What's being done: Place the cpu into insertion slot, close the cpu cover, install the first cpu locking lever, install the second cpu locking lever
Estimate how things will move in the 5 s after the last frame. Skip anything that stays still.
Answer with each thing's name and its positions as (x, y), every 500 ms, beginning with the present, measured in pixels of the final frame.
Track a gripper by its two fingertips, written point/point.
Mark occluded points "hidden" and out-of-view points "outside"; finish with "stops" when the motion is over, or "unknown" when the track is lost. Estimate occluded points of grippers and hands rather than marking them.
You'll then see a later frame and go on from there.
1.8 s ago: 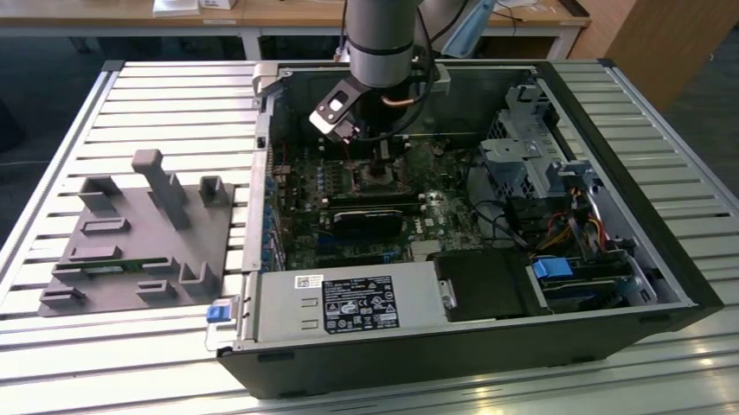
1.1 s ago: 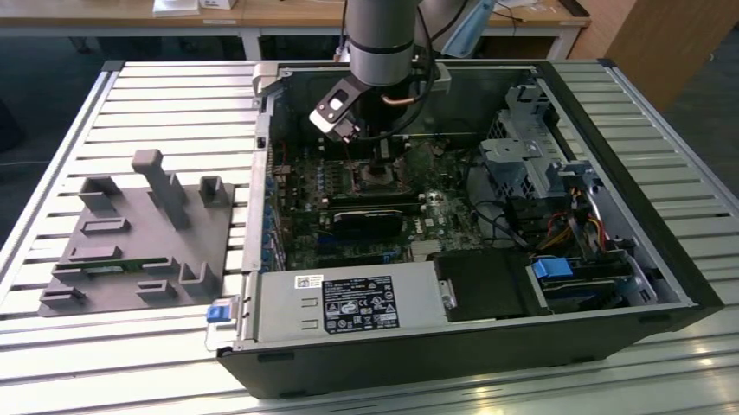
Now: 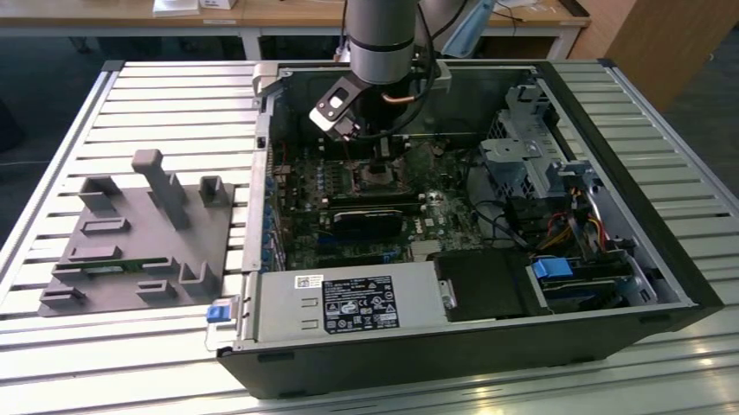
gripper: (377, 177)/(377, 177) (377, 177)/(377, 176) (377, 176)/(377, 176) (378, 174)/(378, 173) (378, 171)/(378, 171) (378, 170)/(378, 170) (378, 168)/(378, 168) stops

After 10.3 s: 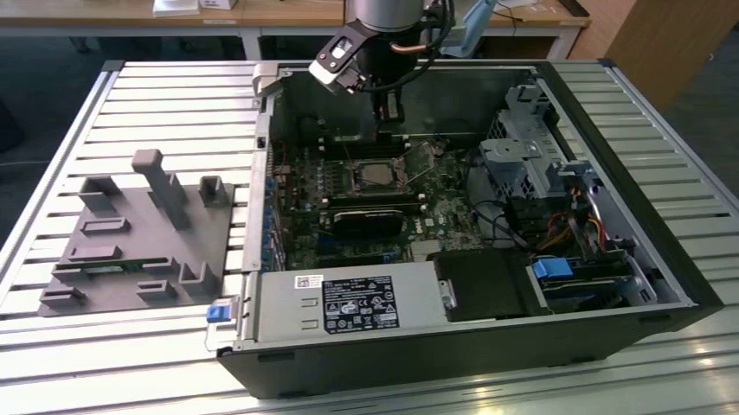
gripper: (383, 149)/(383, 149) (384, 149)/(383, 148) (384, 149)/(384, 148) (386, 149)/(386, 148) (389, 149)/(389, 148) (392, 148)/(392, 148) (394, 148)/(394, 148) (396, 148)/(396, 148) stops

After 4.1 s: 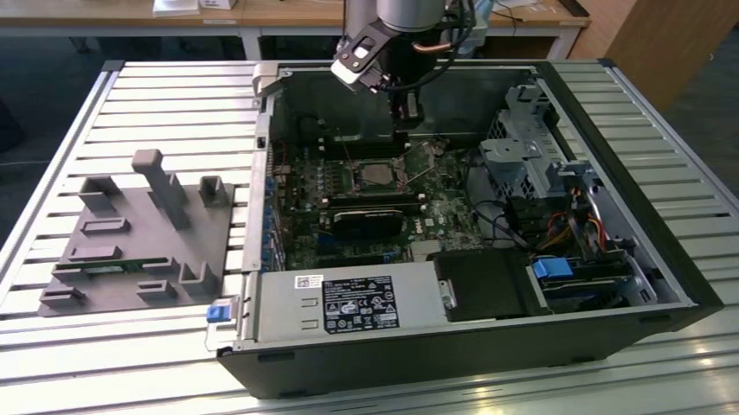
gripper: (399, 148)/(399, 148) (400, 148)/(400, 148) (402, 148)/(402, 148) (403, 148)/(403, 148) (405, 148)/(404, 148) (406, 148)/(406, 147) (408, 148)/(408, 147) (410, 148)/(410, 147) stops

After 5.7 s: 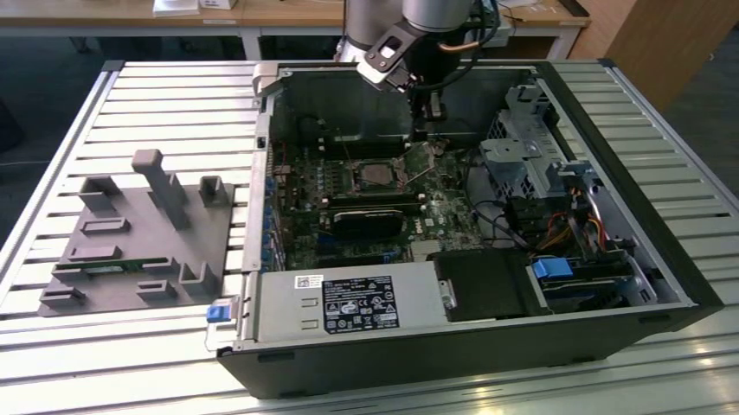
gripper: (417, 147)/(417, 147) (418, 147)/(418, 147) (422, 148)/(422, 148) (427, 151)/(427, 150) (427, 152)/(427, 151) (427, 153)/(427, 152) (428, 154)/(428, 153) (432, 154)/(432, 154) (436, 154)/(436, 154) stops

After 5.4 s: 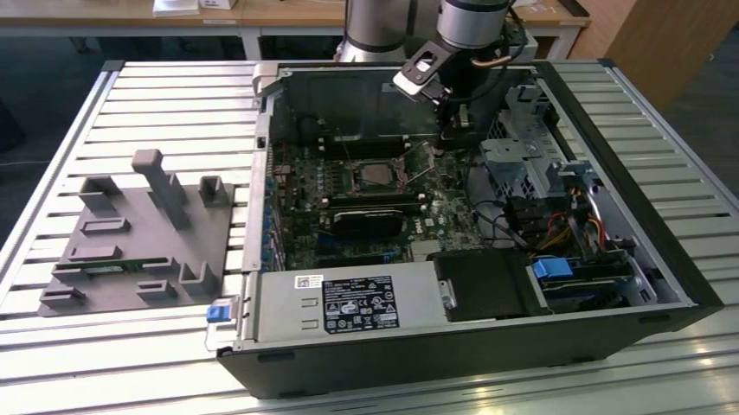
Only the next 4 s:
gripper: (441, 154)/(441, 153) (442, 154)/(442, 154) (442, 156)/(442, 156) (442, 158)/(442, 158) (440, 159)/(440, 158) (439, 159)/(439, 158) (435, 159)/(435, 158) (430, 159)/(430, 159) (427, 159)/(427, 159)

